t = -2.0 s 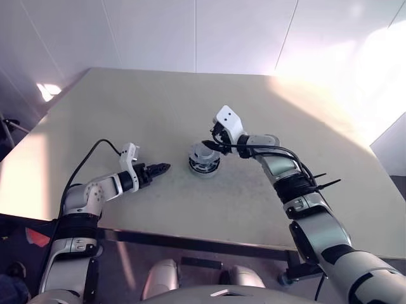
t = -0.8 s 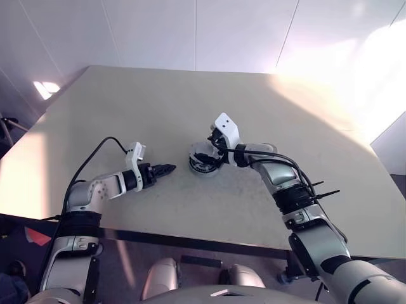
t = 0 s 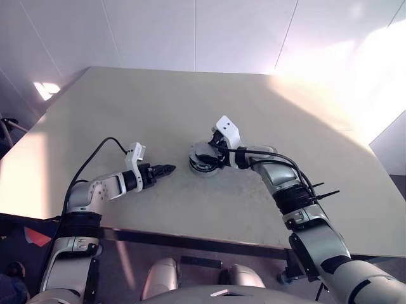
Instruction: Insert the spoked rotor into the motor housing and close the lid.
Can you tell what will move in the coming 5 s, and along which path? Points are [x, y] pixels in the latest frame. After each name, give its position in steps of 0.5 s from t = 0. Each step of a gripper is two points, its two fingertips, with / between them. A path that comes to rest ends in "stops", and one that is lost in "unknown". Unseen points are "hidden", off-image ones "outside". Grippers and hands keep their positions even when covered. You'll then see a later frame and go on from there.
gray round lid: [204, 154] [204, 158] [203, 162] [203, 163] [204, 163] [203, 163] [200, 162] [199, 163] [200, 164] [200, 168] [198, 168]
gray motor housing: [204, 163] [204, 165] [204, 165] [204, 166] [204, 167] [204, 167] [200, 166] [199, 166] [200, 167] [200, 170] [199, 171]
left gripper: [176, 166]/[174, 168] [176, 166]/[174, 168] [176, 166]/[174, 168] [176, 166]/[175, 169] [177, 168]/[175, 170] [179, 170]/[177, 173] [181, 172]/[179, 175] [182, 174]/[181, 176] stops
right gripper: [195, 156]/[208, 143] [195, 161]/[207, 146] [196, 167]/[206, 149] [196, 167]/[205, 150] [197, 168]/[206, 151] [197, 168]/[205, 151] [193, 167]/[202, 151] [192, 168]/[201, 150] [193, 169]/[201, 152] [194, 174]/[200, 155] [193, 174]/[198, 155]

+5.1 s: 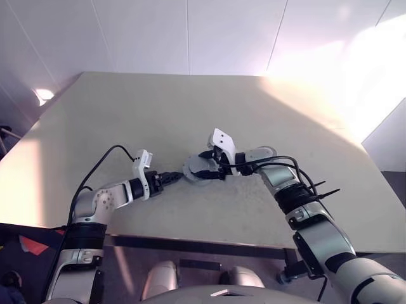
left gripper: [184, 174]/[182, 176] [183, 173]/[181, 175] [183, 173]/[181, 175] [184, 173]/[182, 175] [185, 173]/[183, 175] [185, 173]/[183, 175] [187, 166]/[185, 168] [197, 160]/[195, 163] [197, 161]/[195, 164] stops
right gripper: [192, 174]/[198, 155] [193, 179]/[198, 160] [191, 172]/[198, 155] [193, 173]/[199, 155] [193, 174]/[199, 156] [195, 175]/[200, 156] [195, 174]/[201, 156] [195, 175]/[200, 156] [204, 168]/[209, 156] [215, 159]/[220, 155] [226, 158]/[230, 160]

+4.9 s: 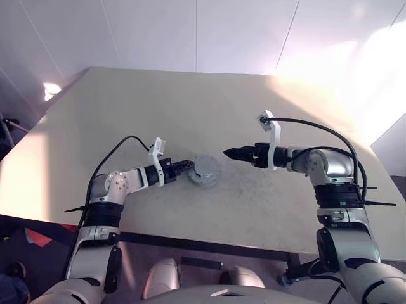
gray round lid: [205, 168] [203, 167] [200, 166] [197, 166] [204, 148] [198, 128] [188, 122] [185, 118] [186, 122] [168, 125] [132, 132]
gray motor housing: [205, 172] [203, 171] [200, 170] [197, 170] [204, 152] [199, 132] [189, 125] [186, 122] [186, 125] [168, 128] [133, 134]
left gripper: [194, 163]/[192, 166] [192, 162]/[190, 165] [189, 161]/[187, 165] [188, 158]/[187, 162] [170, 137]/[168, 141] [173, 130]/[171, 138] [174, 119]/[178, 136] [184, 111]/[188, 133] [181, 117]/[183, 133] [161, 121]/[163, 133] [127, 126]/[129, 136]
right gripper: [223, 152]/[228, 155] [212, 158]/[218, 163] [195, 158]/[202, 167] [191, 162]/[198, 168] [198, 141]/[204, 151] [195, 120]/[200, 131] [185, 112]/[193, 125] [181, 109]/[190, 122] [181, 109]/[190, 122] [190, 101]/[198, 112] [195, 102]/[202, 112]

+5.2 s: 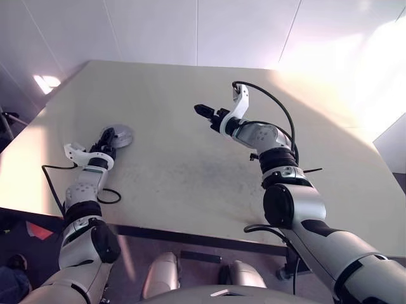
left gripper: [112, 128]/[115, 138] [73, 119]/[72, 126] [128, 113]/[126, 120] [154, 121]/[147, 124] [173, 136]/[160, 133] [188, 148]/[171, 139] stops
right gripper: [194, 106]/[201, 116] [186, 113]/[193, 119] [193, 105]/[206, 110] [210, 114]/[225, 110] [220, 124]/[234, 116] [227, 132]/[242, 121] stops

